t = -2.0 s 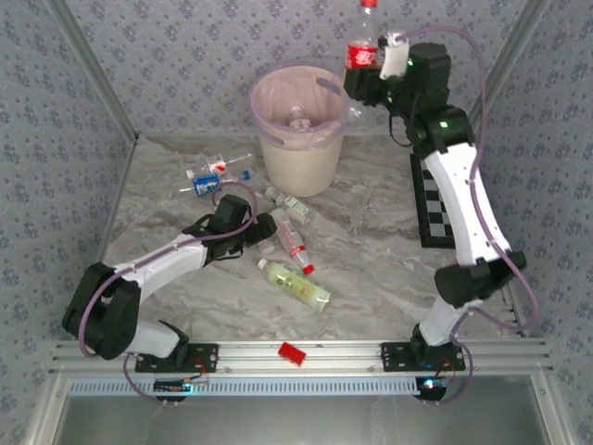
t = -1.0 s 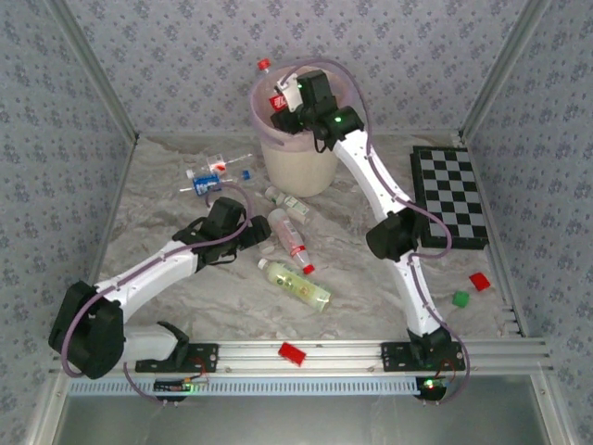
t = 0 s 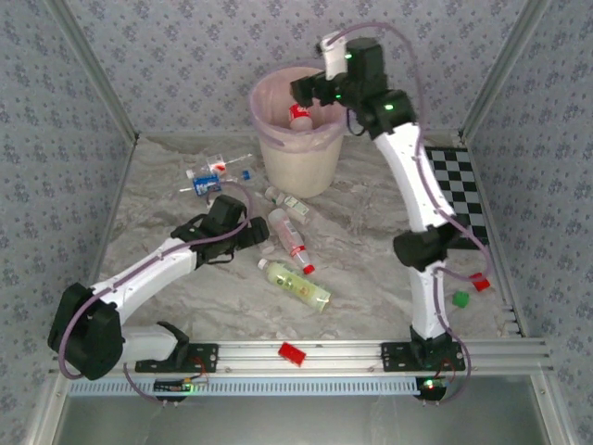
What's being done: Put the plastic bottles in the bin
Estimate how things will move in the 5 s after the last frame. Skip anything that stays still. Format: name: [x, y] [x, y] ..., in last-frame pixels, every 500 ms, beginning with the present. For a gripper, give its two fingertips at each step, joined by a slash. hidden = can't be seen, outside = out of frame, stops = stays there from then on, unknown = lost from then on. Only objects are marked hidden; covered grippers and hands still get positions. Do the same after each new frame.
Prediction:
yellow-green bottle: [296, 286] [296, 286] [296, 286] [296, 283] [296, 280] [316, 219] [336, 158] [324, 131] [311, 104] [306, 92] [315, 100]
robot's left gripper: [231, 234]/[260, 225] [196, 200]/[226, 189] [194, 204]/[224, 193] [190, 209]/[221, 198] [189, 207]/[220, 196] [199, 208]/[229, 197] [235, 228]/[263, 219] [252, 237]/[279, 229] [250, 238]/[277, 229] stops
robot's right gripper: [298, 81]/[333, 67] [317, 184]/[342, 167] [289, 283]/[307, 259] [289, 294]/[303, 276] [293, 284]/[303, 273] [309, 226]/[319, 219] [332, 162]/[342, 156] [328, 79]/[339, 75] [304, 81]/[313, 77] [295, 110]/[316, 101] [291, 113]/[322, 100]

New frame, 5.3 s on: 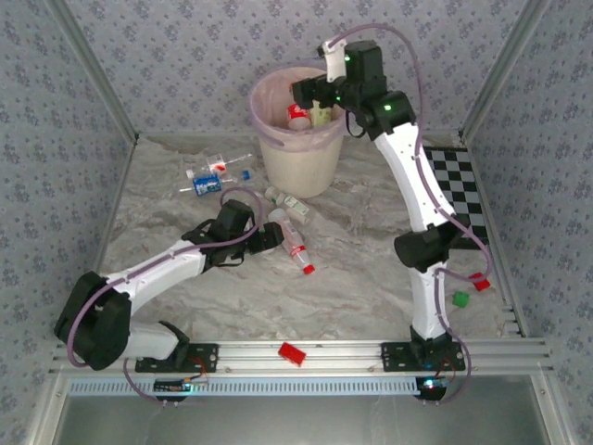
clear white-capped bottle with red and white label: [221, 164] [221, 164] [221, 164] [221, 164] [221, 169] [220, 169] [210, 135] [244, 85] hidden hidden hidden
Pepsi bottle with blue label: [213, 184] [213, 184] [213, 184] [213, 184] [216, 194] [221, 203] stops
robot's left gripper: [250, 240]/[278, 231] [246, 236]/[276, 228] [195, 180]/[227, 173] [201, 143]/[229, 150] [211, 152]/[236, 158] [215, 173]/[231, 177] [205, 145]/[221, 143] [235, 79]/[253, 76] [281, 88]/[298, 85] [281, 96]/[313, 97] [278, 79]/[297, 78]
robot's right gripper: [299, 85]/[333, 73] [338, 106]/[372, 100] [387, 167]/[419, 171] [391, 193]/[422, 200] [394, 199]/[425, 207] [394, 200]/[424, 210] [393, 204]/[422, 216] [392, 202]/[420, 214] [393, 206]/[421, 219] stops

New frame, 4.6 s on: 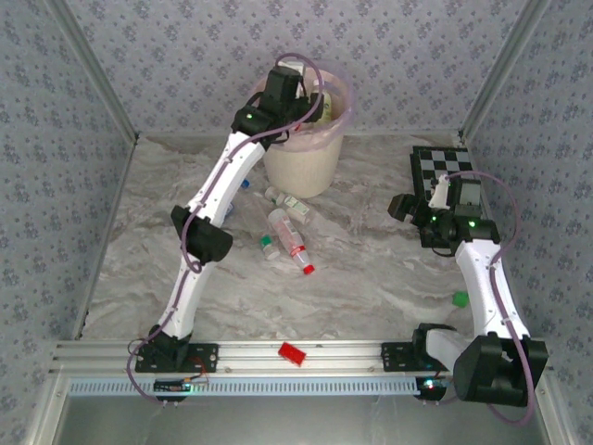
Pepsi bottle with blue label: [223, 206] [223, 206] [223, 206] [223, 206] [223, 206] [223, 206] [215, 205] [203, 202] [235, 195] [294, 186] [297, 185]
robot's left gripper: [280, 93]/[313, 95] [278, 78]/[290, 77] [289, 110]/[290, 110] [293, 123]/[301, 125] [247, 88]/[282, 96] [175, 199]/[208, 193] [190, 215]/[218, 210] [197, 214]/[211, 211] [205, 178]/[219, 178] [276, 198]/[286, 206] [282, 196]/[292, 204]
robot's right gripper: [394, 206]/[421, 219] [393, 208]/[421, 221] [393, 210]/[420, 222] [393, 209]/[420, 222] [392, 208]/[418, 221] [387, 208]/[413, 221] [382, 207]/[409, 219] [379, 202]/[405, 214] [356, 170]/[378, 175] [311, 150]/[329, 144] [303, 150]/[313, 147]

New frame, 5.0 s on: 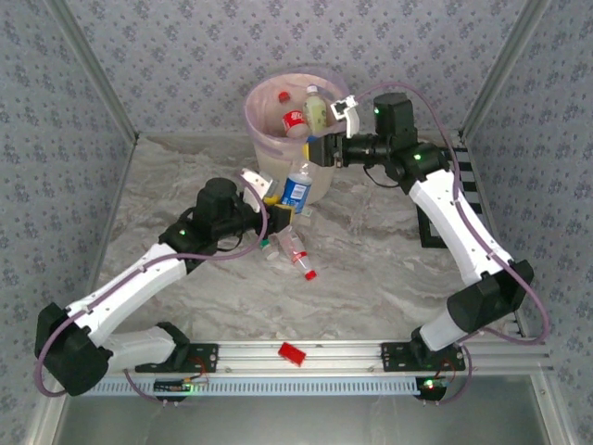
Pepsi bottle with blue label: [297, 185] [296, 141] [294, 97] [284, 90] [277, 111] [282, 118] [286, 124] [285, 125] [287, 129] stops
robot's left gripper: [282, 196]/[292, 204] [274, 186]/[299, 204] [240, 178]/[270, 188] [229, 188]/[258, 190] [225, 190]/[255, 191] [226, 196]/[255, 193] [226, 197]/[254, 192] [227, 201]/[255, 195] [228, 224]/[254, 215] [235, 229]/[259, 220] [245, 236]/[268, 226]
robot's right gripper: [303, 150]/[313, 146] [309, 130]/[315, 128] [340, 57]/[347, 53] [287, 63]/[294, 59] [280, 85]/[287, 81] [293, 104]/[300, 100] [304, 131]/[326, 121] [313, 113]/[332, 105] [298, 117]/[306, 115] [301, 122]/[321, 115] [363, 155]/[390, 151]

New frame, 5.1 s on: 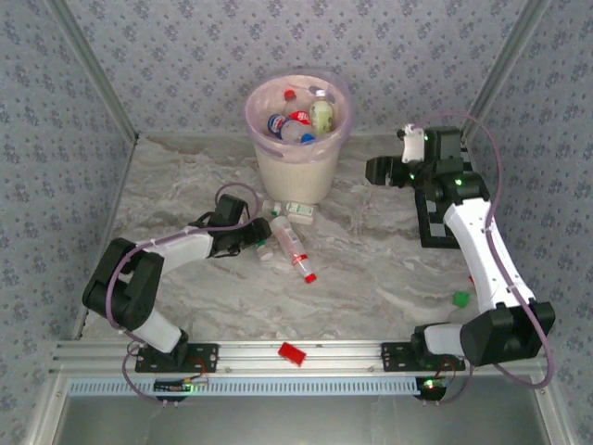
clear bottle with green neck band: [257, 229] [259, 213] [265, 199] [287, 192] [315, 167] [332, 92] [312, 98] [315, 110] [318, 112] [320, 114] [319, 122]
robot's left gripper: [245, 236]/[266, 227] [237, 229]/[250, 224] [265, 208]/[278, 211] [290, 207]/[301, 213] [276, 198]/[300, 209] [225, 215]/[251, 209] [218, 221]/[244, 213] [223, 224]/[249, 216] [230, 222]/[255, 215] stops
robot's right gripper: [369, 166]/[396, 165] [371, 179]/[394, 180] [330, 179]/[348, 173] [293, 188]/[311, 184] [309, 165]/[322, 160] [334, 81]/[352, 74] [299, 95]/[313, 87] [302, 114]/[329, 101] [307, 104]/[338, 91] [312, 67]/[319, 65] [312, 96]/[315, 95]

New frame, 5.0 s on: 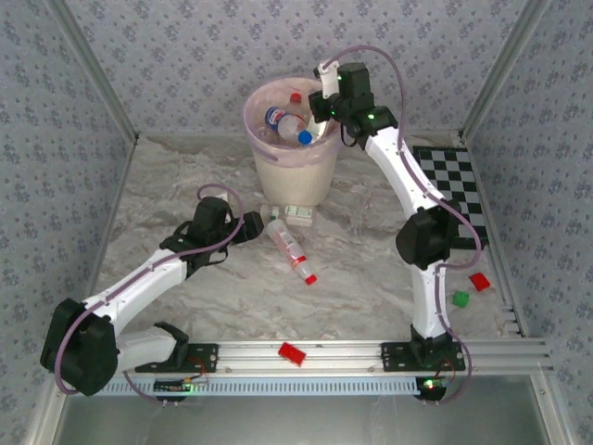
slim clear bottle with red cap: [291, 249] [291, 249] [291, 249] [291, 249] [291, 249] [291, 249] [294, 243] [290, 220] [294, 218] [301, 204] [318, 126]
robot's left gripper: [231, 223]/[257, 216] [235, 221]/[260, 214] [239, 207]/[264, 200] [249, 231]/[273, 222] [265, 242]/[288, 232] [275, 247]/[293, 237] [281, 230]/[291, 226] [281, 204]/[293, 208] [291, 203]/[302, 210] [283, 195]/[305, 208] [236, 200]/[264, 203]
robot's right gripper: [312, 97]/[315, 96] [307, 103]/[326, 96] [309, 101]/[325, 94] [295, 128]/[305, 123] [302, 128]/[324, 116] [342, 164]/[363, 156] [348, 168]/[368, 164] [325, 181]/[338, 173] [296, 192]/[309, 182] [297, 178]/[304, 173] [328, 97]/[340, 90]

